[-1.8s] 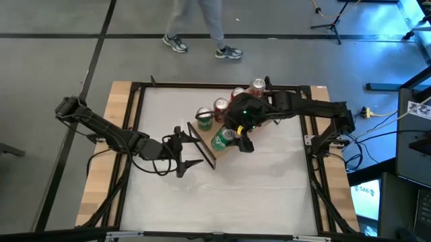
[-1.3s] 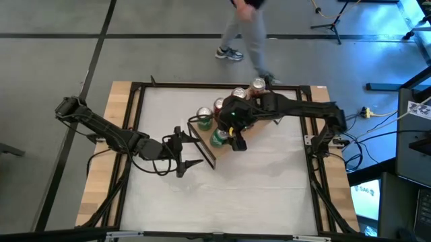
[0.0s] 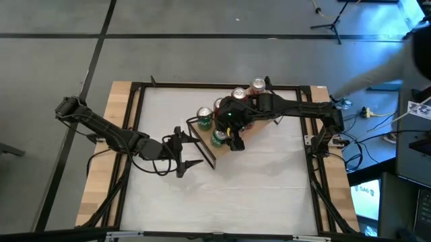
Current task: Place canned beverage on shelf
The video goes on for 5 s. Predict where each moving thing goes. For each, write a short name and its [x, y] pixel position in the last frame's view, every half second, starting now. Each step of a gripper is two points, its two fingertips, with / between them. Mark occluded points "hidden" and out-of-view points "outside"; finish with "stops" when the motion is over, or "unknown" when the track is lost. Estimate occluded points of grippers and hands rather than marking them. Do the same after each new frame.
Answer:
robot's left gripper: [201, 141]/[204, 160] [201, 141]/[204, 160] [201, 141]/[204, 160] [201, 141]/[204, 160] [201, 141]/[204, 160] [201, 141]/[204, 160] [202, 139]/[205, 157] [199, 126]/[201, 145] [178, 105]/[181, 118] [162, 106]/[162, 109] [168, 116]/[168, 116]
robot's right gripper: [221, 143]/[218, 128] [221, 143]/[218, 128] [221, 143]/[218, 128] [221, 144]/[218, 127] [221, 142]/[218, 124] [220, 137]/[217, 118] [232, 134]/[231, 115] [246, 135]/[243, 117] [270, 121]/[269, 114] [286, 116]/[285, 115] [280, 128]/[280, 127]

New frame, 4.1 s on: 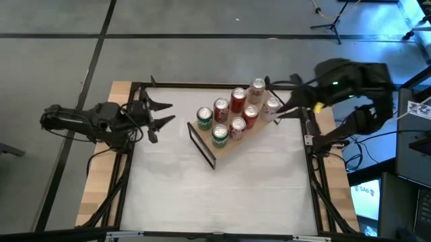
robot's left gripper: [175, 105]/[177, 116] [161, 108]/[162, 109] [168, 117]/[168, 117] [164, 118]/[164, 118] [166, 122]/[166, 122] [168, 125]/[168, 125] [169, 127]/[169, 127] stops
robot's right gripper: [276, 118]/[275, 114] [284, 118]/[283, 118] [281, 128]/[281, 128] [283, 134]/[283, 133] [277, 137]/[277, 136] [272, 138]/[272, 138] [269, 139]/[269, 139] stops

